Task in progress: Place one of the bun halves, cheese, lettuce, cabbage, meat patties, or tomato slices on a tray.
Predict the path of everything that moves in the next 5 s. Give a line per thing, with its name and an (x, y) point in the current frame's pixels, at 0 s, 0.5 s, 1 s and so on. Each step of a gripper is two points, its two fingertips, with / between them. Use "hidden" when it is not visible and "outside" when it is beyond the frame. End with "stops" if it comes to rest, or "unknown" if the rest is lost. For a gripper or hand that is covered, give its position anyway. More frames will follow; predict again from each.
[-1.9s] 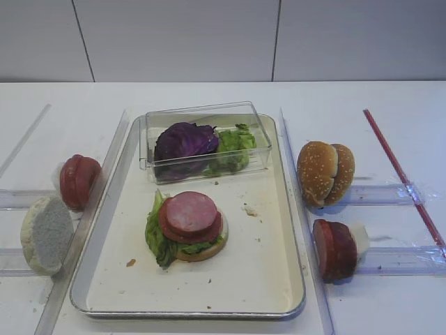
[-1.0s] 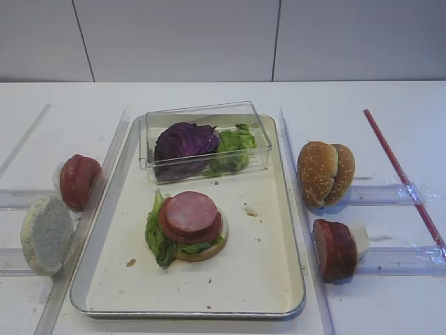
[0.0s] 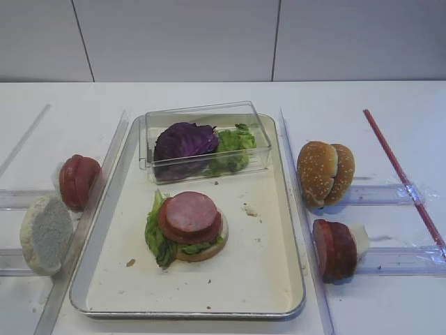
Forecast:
purple cabbage leaf: (182, 144) (182, 144) (182, 144) (182, 144) (182, 144) (182, 144) (180, 143) (179, 124) (174, 113) (170, 115) (177, 164)
robot's left gripper: outside outside (70, 82)/(112, 83) (147, 106)/(182, 112) (166, 127)/(198, 132) (172, 144)/(201, 148) (181, 145)/(191, 146) (181, 123)/(191, 124) (186, 98)/(196, 97) (168, 115)/(180, 115) (180, 172)/(193, 173)

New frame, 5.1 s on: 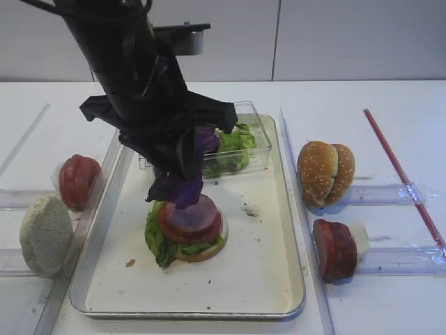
purple cabbage leaf: (179, 175) (182, 200) (185, 202) (190, 206) (190, 207) (192, 210) (205, 219) (210, 229) stops
robot's left gripper: (179, 176)/(192, 177) (181, 199)/(193, 202) (186, 198)/(198, 201) (184, 206)/(196, 209) (171, 203)/(201, 211) (171, 178)/(205, 187) (154, 146)/(189, 155) (56, 132)/(96, 137) outside/(7, 134) outside outside

